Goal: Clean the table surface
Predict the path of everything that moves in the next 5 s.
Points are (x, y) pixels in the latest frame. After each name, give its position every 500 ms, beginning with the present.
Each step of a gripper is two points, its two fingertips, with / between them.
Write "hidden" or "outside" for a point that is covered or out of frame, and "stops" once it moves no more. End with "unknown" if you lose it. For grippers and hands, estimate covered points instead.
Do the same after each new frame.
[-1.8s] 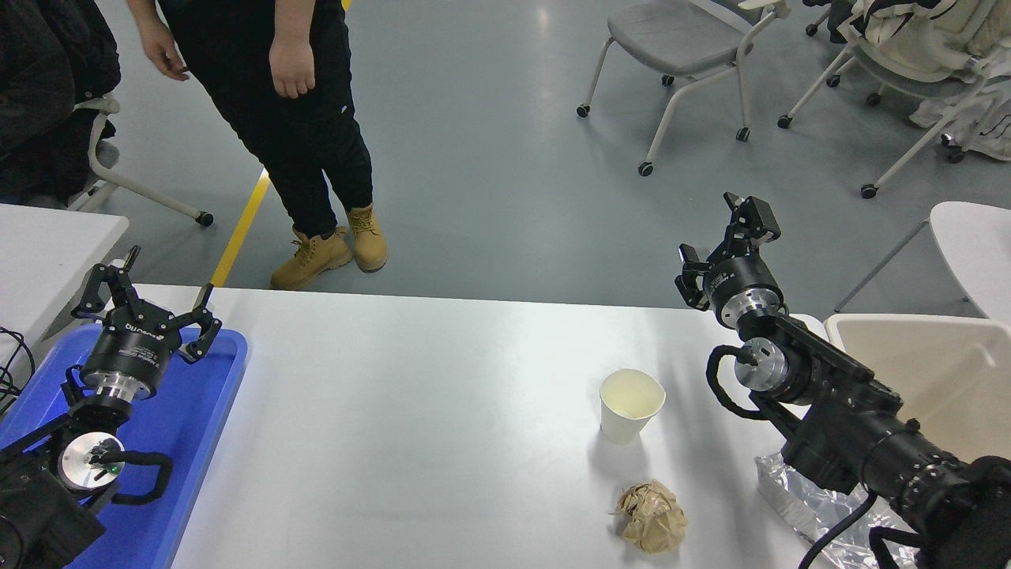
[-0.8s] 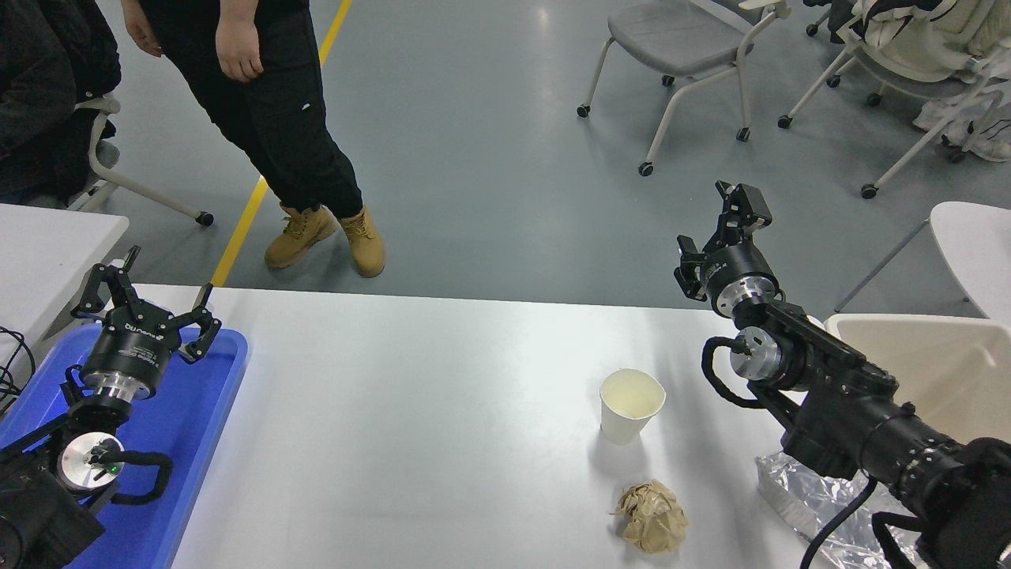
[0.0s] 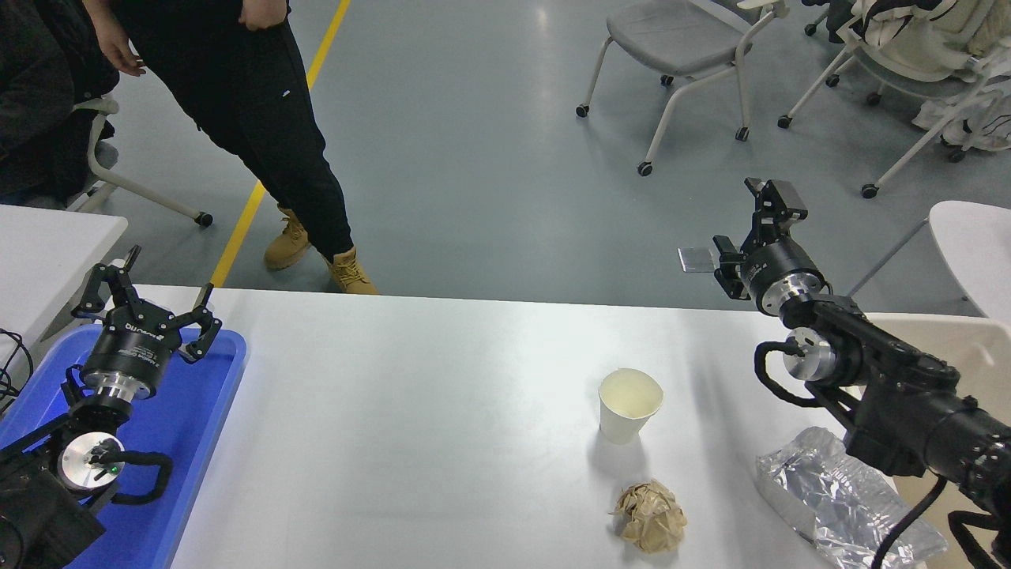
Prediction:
white paper cup: (630, 405) (630, 405) (630, 405) (630, 405) (630, 405) (630, 405) (629, 404) (622, 396) (667, 357) (729, 315) (782, 289)
robot's right gripper: (751, 172)/(721, 225) (702, 176)/(702, 233) (673, 299)/(712, 338) (668, 375)/(719, 406) (640, 393)/(691, 421) (640, 399)/(688, 423) (640, 413)/(640, 413) (632, 404)/(632, 404) (663, 371)/(663, 371) (744, 321)/(744, 321) (794, 298)/(794, 298)

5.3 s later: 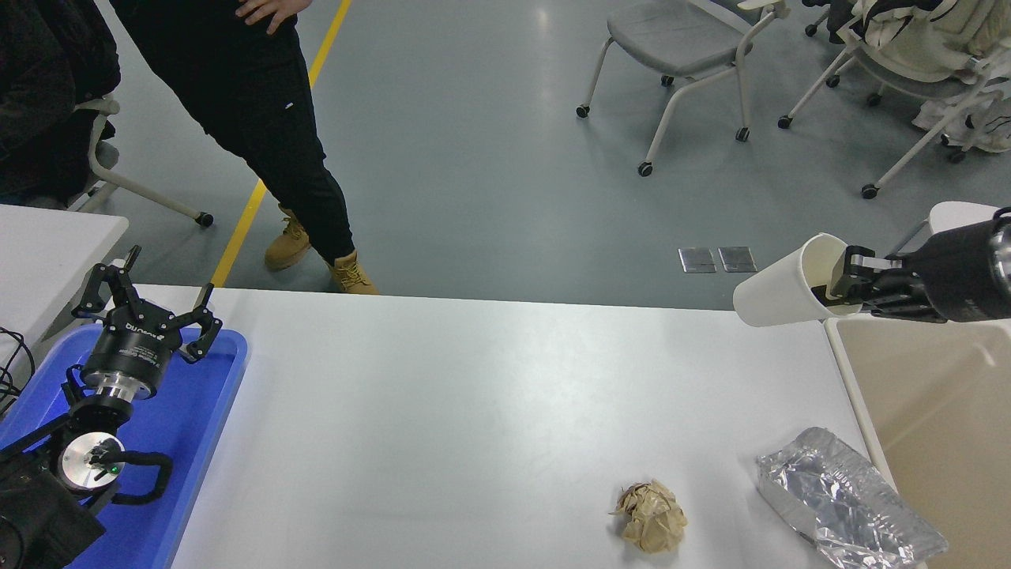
white paper cup: (796, 284) (841, 266) (945, 296) (983, 366) (973, 406) (960, 425) hidden hidden hidden hidden hidden
robot's right gripper: (806, 296)/(806, 296) (863, 278)/(863, 278) (962, 311)/(962, 311) outside (990, 425)/(990, 425) (953, 418)/(1001, 476) (982, 403)/outside outside (961, 301)/(951, 364) (799, 265)/(772, 324) (708, 271)/(671, 323)

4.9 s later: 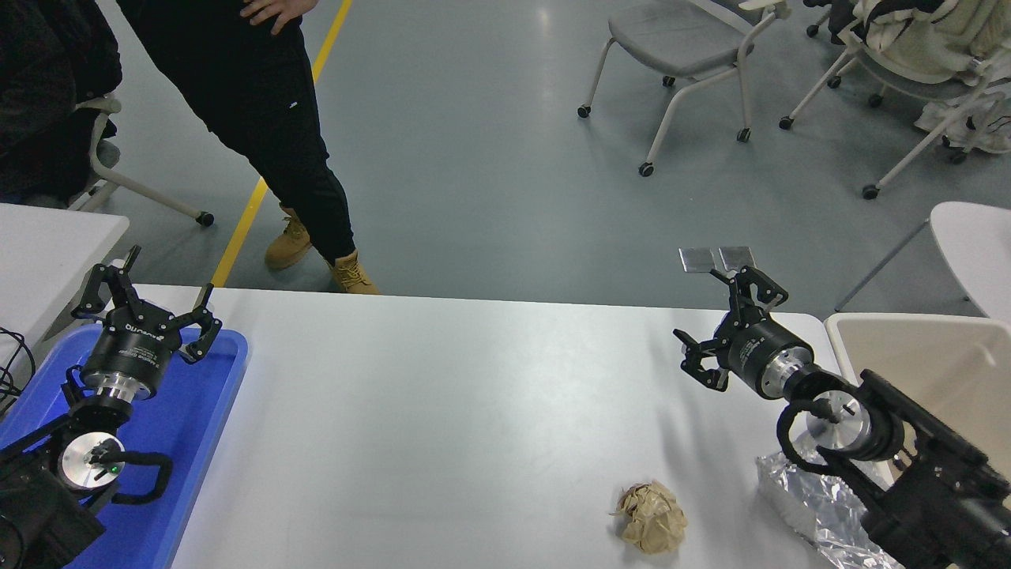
robot's right gripper: (715, 270)/(679, 324) (700, 264)/(659, 312) (710, 269)/(672, 318) (761, 274)/(737, 332) (819, 331)/(817, 392) (908, 424)/(944, 484) (942, 532)/outside (895, 551)/outside (882, 541)/outside (879, 553)/(891, 567) (910, 561)/(910, 561)

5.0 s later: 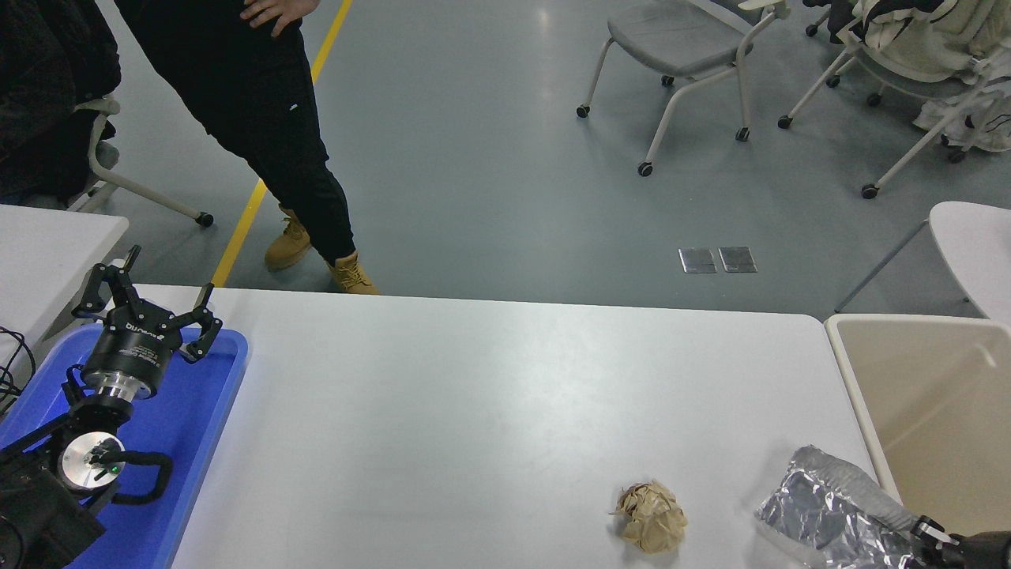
crinkled aluminum foil: (844, 520) (883, 501) (939, 453) (989, 380) (1001, 348) (1001, 335) (981, 377) (952, 385) (935, 395) (926, 406) hidden
robot's right gripper: (909, 562)/(909, 562) (948, 536)/(948, 536) outside outside outside outside outside outside (1008, 447)/(1008, 447) (1004, 416)/outside outside

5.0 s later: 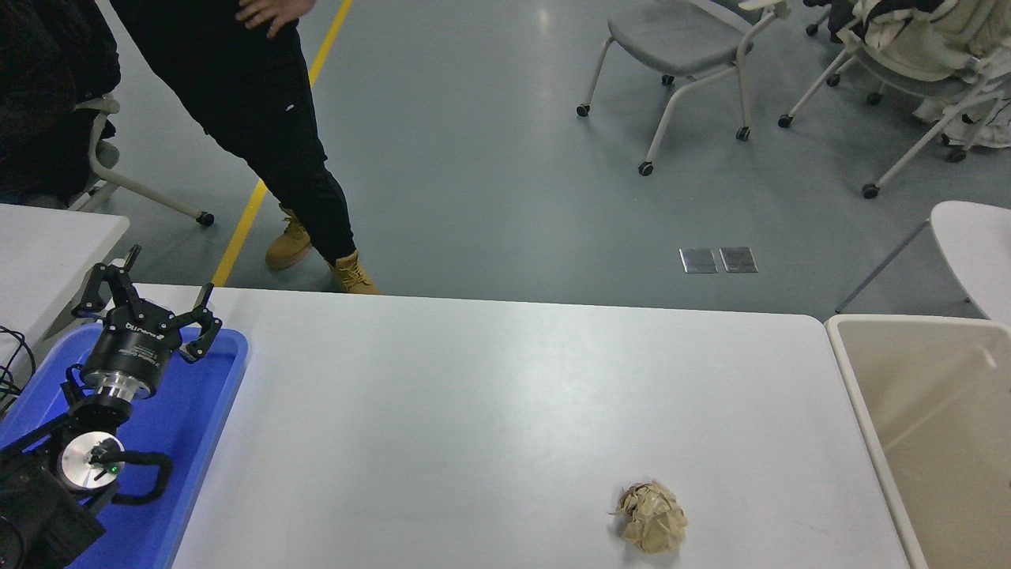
robot's right gripper: outside (969, 341)/(976, 406) (828, 274)/(806, 333) (716, 244)/(674, 291) (698, 239)/(652, 284) (704, 243)/(660, 288) (712, 255)/(676, 306) (696, 285)/(691, 344) (668, 419)/(700, 469) (672, 465)/(720, 512) (631, 484)/(679, 532)

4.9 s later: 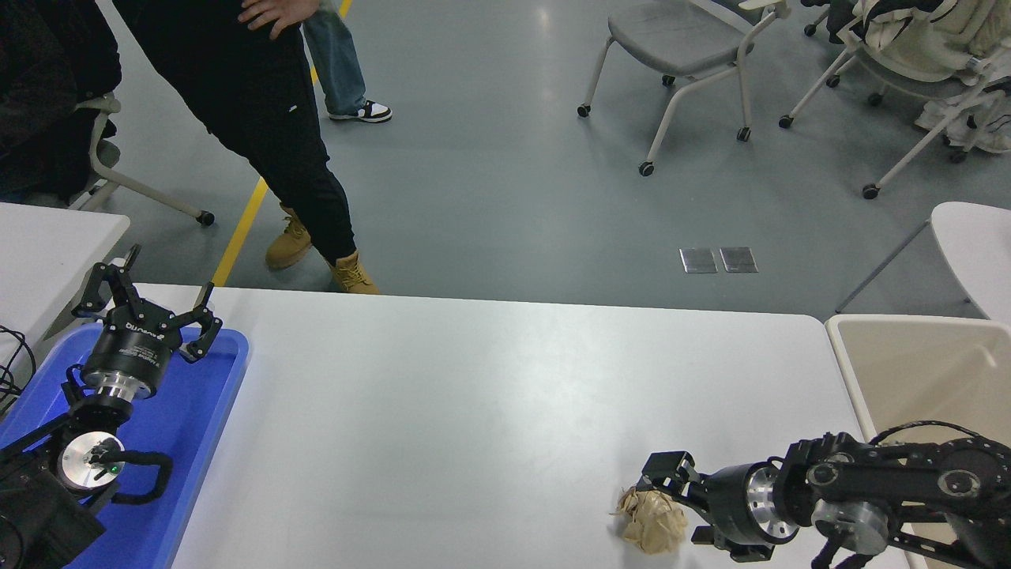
crumpled brown paper ball: (651, 517) (651, 517) (643, 508) (657, 495) (701, 472) (811, 404) (878, 368) (949, 341) (997, 340) (964, 387) (939, 426)
robot's right gripper: (637, 482)/(685, 530) (618, 493)/(668, 538) (627, 501)/(628, 502) (630, 499)/(630, 499) (684, 474)/(684, 474) (794, 409)/(794, 409) (856, 367)/(856, 367) (947, 341)/(947, 341) (975, 343)/(975, 343) (955, 385)/(955, 385) (925, 412)/(941, 429)

